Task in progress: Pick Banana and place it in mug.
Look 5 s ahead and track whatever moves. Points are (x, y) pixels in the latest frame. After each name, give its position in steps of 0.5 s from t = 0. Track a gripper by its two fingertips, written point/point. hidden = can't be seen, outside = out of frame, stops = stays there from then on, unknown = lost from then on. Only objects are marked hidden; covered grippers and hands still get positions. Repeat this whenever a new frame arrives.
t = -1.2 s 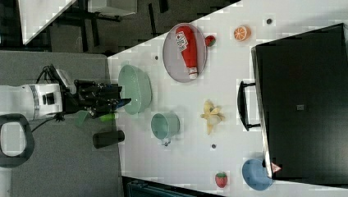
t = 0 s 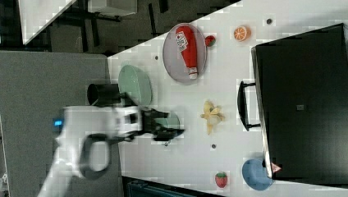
peeled toy banana: (212, 116) (212, 116) (212, 117) (212, 119) (204, 120) (192, 121) (162, 126) (143, 133) (138, 143) (147, 138) (159, 130)
black robot gripper: (184, 131)/(169, 114) (206, 128)/(198, 123) (217, 124)/(212, 123) (222, 120)/(217, 119) (212, 121)/(208, 120) (198, 122)/(194, 122) (167, 127)/(163, 126) (147, 134)/(144, 133) (143, 144)/(139, 143) (147, 139)/(140, 136) (154, 132)/(142, 126)

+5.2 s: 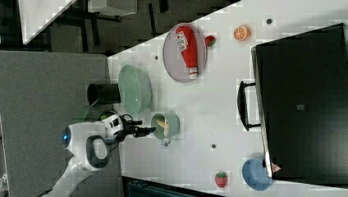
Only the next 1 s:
black robot gripper: (156, 129)/(142, 122) (138, 137)/(123, 122) (120, 145)/(103, 122)

